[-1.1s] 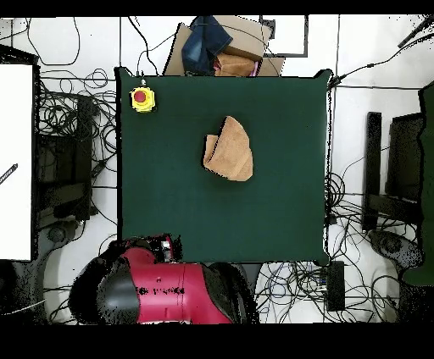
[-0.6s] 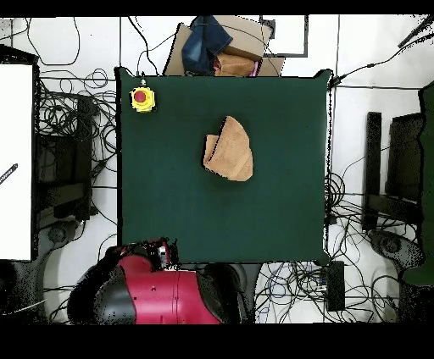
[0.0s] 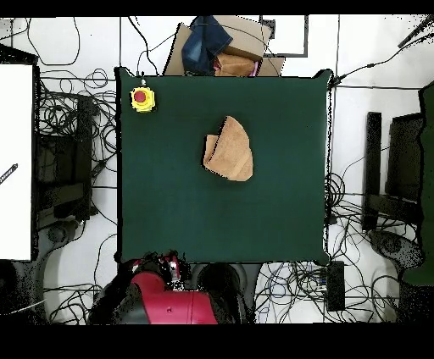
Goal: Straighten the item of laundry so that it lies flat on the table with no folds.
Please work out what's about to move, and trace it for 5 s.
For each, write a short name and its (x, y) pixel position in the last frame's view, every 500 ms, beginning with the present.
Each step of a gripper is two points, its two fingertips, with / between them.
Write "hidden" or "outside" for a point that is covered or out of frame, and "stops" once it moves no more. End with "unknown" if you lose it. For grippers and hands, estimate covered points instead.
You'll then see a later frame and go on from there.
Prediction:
gripper: (157, 255)/(173, 253) (161, 272)/(176, 270) (159, 278)/(175, 276) (157, 272)/(173, 270) (164, 239)/(180, 237) (171, 210)/(187, 209) (185, 191)/(200, 191) (192, 183)/(206, 182) (194, 181)/(208, 180) (199, 169)/(212, 168) (211, 156)/(225, 155)

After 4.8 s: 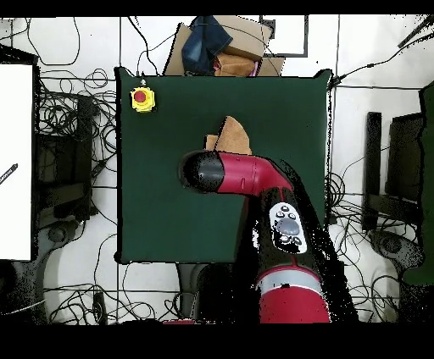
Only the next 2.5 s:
gripper: (206, 160)/(220, 159) (213, 154)/(227, 153) (211, 154)/(225, 153) (212, 151)/(226, 151) (215, 137)/(230, 137) (217, 132)/(230, 132)

